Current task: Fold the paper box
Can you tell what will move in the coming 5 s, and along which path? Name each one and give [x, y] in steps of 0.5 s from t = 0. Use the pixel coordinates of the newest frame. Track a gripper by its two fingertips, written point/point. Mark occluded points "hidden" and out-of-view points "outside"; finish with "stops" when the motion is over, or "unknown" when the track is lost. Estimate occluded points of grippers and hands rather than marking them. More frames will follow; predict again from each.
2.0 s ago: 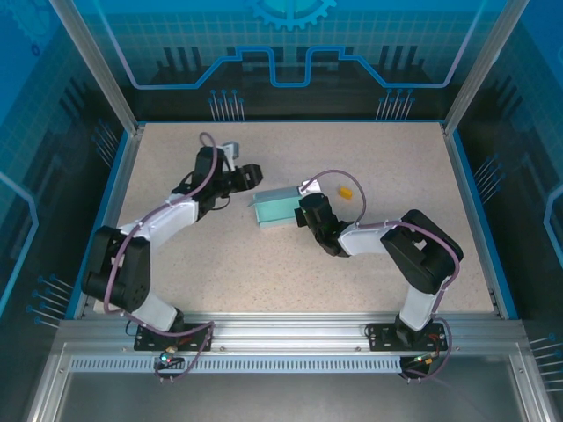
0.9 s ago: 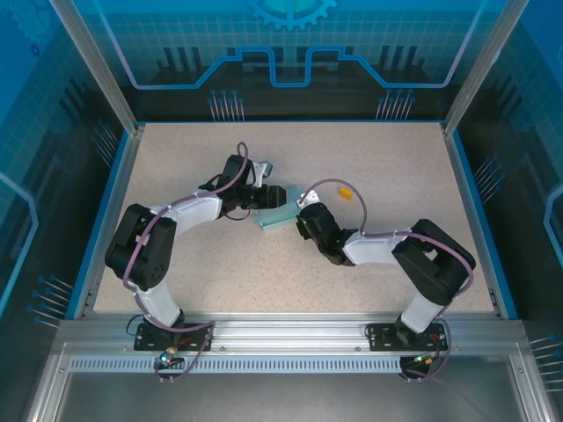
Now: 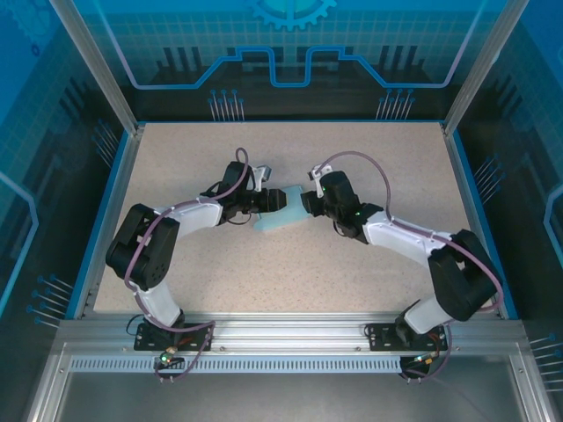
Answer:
mint green paper box: [281, 209] [282, 210] [282, 211] [282, 211] [282, 211] [282, 211] [282, 211] [288, 213] [295, 216] [300, 219] [301, 219]
robot's left gripper: [275, 202]/[286, 201] [274, 206]/[285, 205] [274, 207]/[286, 206] [261, 193]/[278, 193] [222, 178]/[253, 179] [217, 185]/[247, 184] [240, 193]/[265, 190] [258, 198]/[276, 196] [274, 218]/[288, 218] [278, 211]/[289, 211] [281, 212]/[287, 212]
robot's right gripper: [307, 194]/[320, 189] [302, 205]/[314, 201] [302, 205]/[315, 201] [303, 200]/[319, 191] [321, 183]/[348, 171] [345, 184]/[377, 182] [322, 206]/[352, 200] [305, 225]/[330, 216] [323, 226]/[344, 225] [321, 229]/[333, 232] [318, 224]/[324, 227]

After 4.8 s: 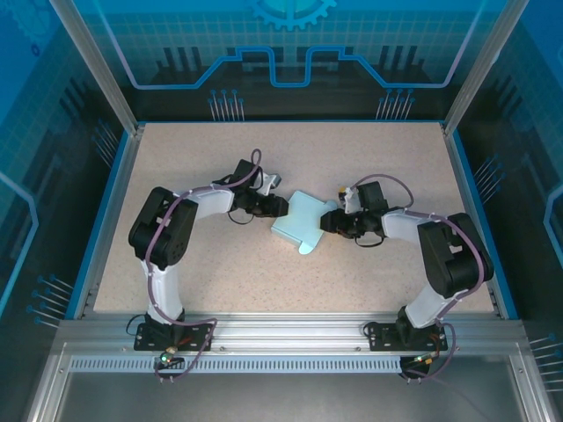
mint green paper box: [303, 221] [298, 218] [298, 214] [298, 211] [299, 209] [299, 209] [297, 208] [297, 208] [297, 208] [299, 208] [296, 213]
robot's left gripper: [280, 213]/[288, 213] [277, 211]/[283, 210] [277, 211]/[283, 210] [277, 210]/[285, 208] [279, 212]/[289, 210] [276, 210]/[289, 208] [259, 204]/[279, 207] [278, 213]/[299, 227] [283, 211]/[299, 223] [286, 211]/[296, 219] [282, 212]/[291, 220]
robot's right gripper: [320, 226]/[329, 229] [316, 219]/[319, 221] [314, 211]/[316, 213] [311, 204]/[313, 205] [307, 200]/[310, 202] [302, 199]/[305, 200] [299, 197]/[302, 198] [298, 196]/[301, 198] [297, 196]/[300, 197] [298, 195]/[301, 196] [309, 189]/[324, 189]

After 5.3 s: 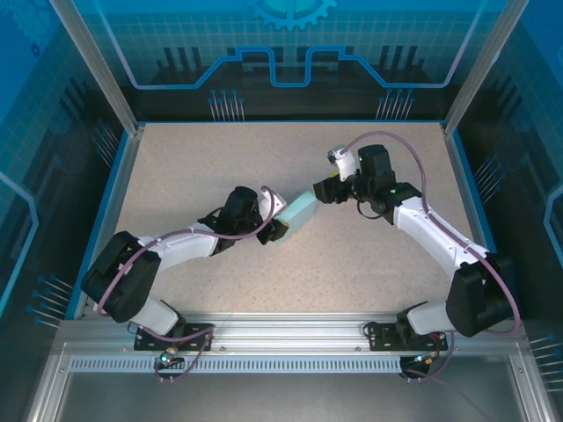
robot's left gripper: [279, 216]/[286, 225] [275, 217]/[282, 226] [276, 217]/[283, 227] [276, 218]/[283, 227] [279, 218]/[286, 227] [281, 217]/[289, 226] [281, 217]/[289, 225] [281, 217]/[289, 225] [281, 217]/[289, 225] [279, 212]/[291, 225] [271, 204]/[289, 219]
robot's right gripper: [315, 186]/[329, 178] [315, 195]/[321, 179] [315, 192]/[317, 179] [311, 191]/[312, 189] [312, 190]/[312, 189] [311, 187]/[312, 186] [312, 187]/[313, 186] [313, 187]/[313, 186] [315, 190]/[316, 189] [318, 188]/[318, 188] [324, 188]/[324, 188]

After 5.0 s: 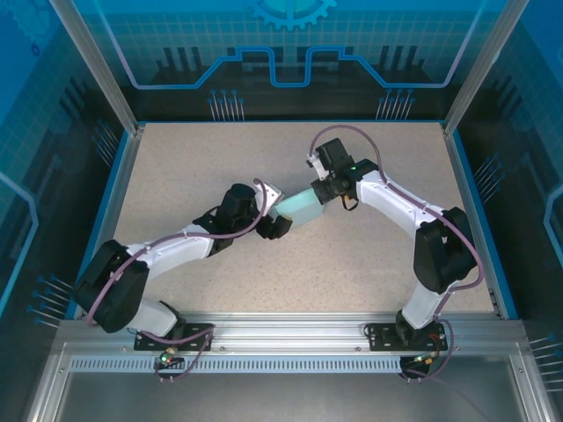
robot's left gripper: [271, 204]/[289, 220] [264, 204]/[277, 211] [269, 208]/[276, 211] [271, 207]/[275, 209] [273, 207]/[273, 207] [274, 205]/[274, 205] [275, 203]/[276, 203] [276, 202]/[276, 202] [276, 202]/[277, 202] [276, 203]/[277, 203] [273, 205]/[273, 205]

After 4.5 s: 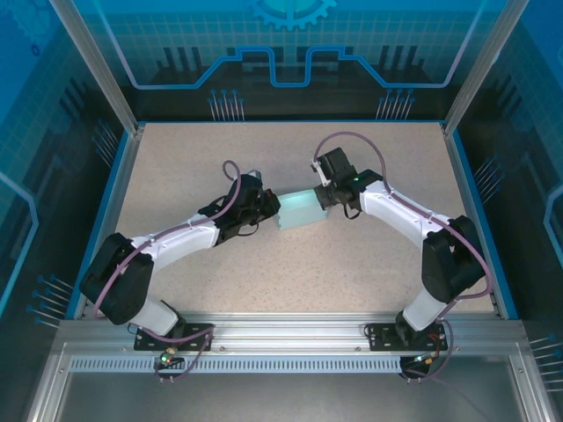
robot's left gripper: [276, 203]/[277, 203] [273, 205]/[273, 205] [266, 211]/[275, 210] [253, 206]/[274, 202] [258, 210]/[276, 202] [264, 211]/[279, 204] stops
robot's right gripper: [327, 192]/[328, 192] [325, 193]/[325, 193] [324, 195]/[324, 195] [323, 195]/[323, 195] [323, 195]/[323, 195] [323, 196]/[323, 195] [322, 204]/[328, 200] [326, 197]/[336, 192] [321, 189]/[332, 186] stops

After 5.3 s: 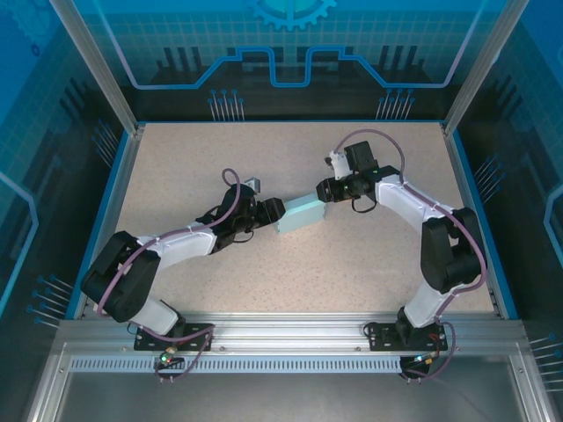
robot's left gripper: [268, 212]/[282, 207] [269, 213]/[282, 208] [269, 213]/[282, 209] [269, 213]/[282, 209] [270, 213]/[281, 209] [265, 210]/[276, 206] [261, 212]/[275, 207] [253, 214]/[271, 208] [255, 213]/[273, 208] [255, 211]/[268, 206] [258, 212]/[266, 209]
robot's right gripper: [320, 194]/[329, 192] [320, 195]/[329, 193] [320, 196]/[330, 193] [319, 197]/[330, 194] [319, 197]/[329, 195] [316, 205]/[326, 203] [316, 207]/[326, 205] [316, 209]/[326, 207] stops

